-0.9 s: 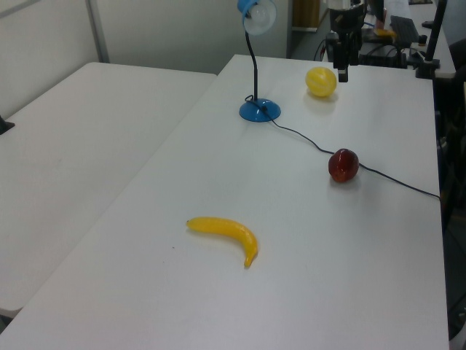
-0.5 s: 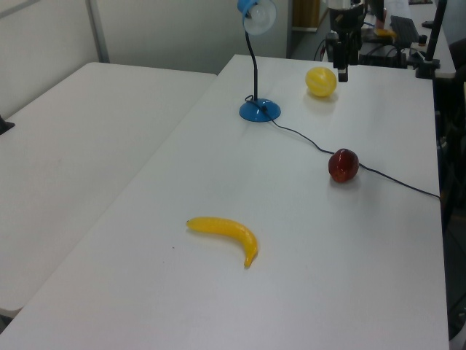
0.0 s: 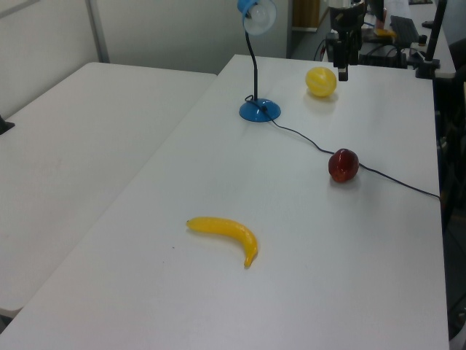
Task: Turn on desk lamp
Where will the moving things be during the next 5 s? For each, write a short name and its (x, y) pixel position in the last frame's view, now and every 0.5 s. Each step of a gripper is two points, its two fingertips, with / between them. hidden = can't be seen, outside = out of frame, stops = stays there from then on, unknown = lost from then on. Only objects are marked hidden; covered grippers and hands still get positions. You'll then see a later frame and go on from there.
gripper: (354, 65)/(344, 80) (350, 77)/(348, 80) (337, 76)/(337, 76) (307, 82)/(307, 82) (292, 89)/(292, 90) (281, 90)/(281, 90) (275, 95)/(275, 95) (275, 100)/(275, 100) (267, 103)/(267, 103) (266, 104)/(266, 104) (262, 104)/(262, 104)

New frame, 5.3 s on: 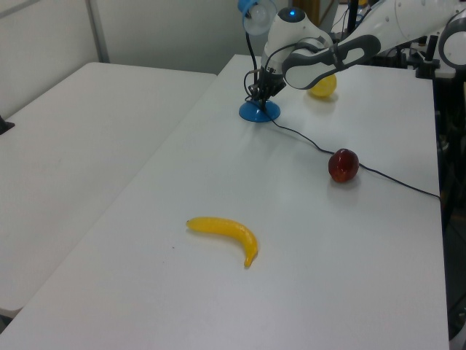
gripper: (261, 105)/(261, 105) (261, 107)/(261, 107) (261, 107)/(261, 107) (262, 105)/(262, 105) (262, 105)/(262, 105) (265, 102)/(265, 102) (267, 101)/(266, 101) (270, 99)/(269, 99) (269, 89)/(269, 89) (277, 89)/(275, 89) (333, 79)/(324, 89)

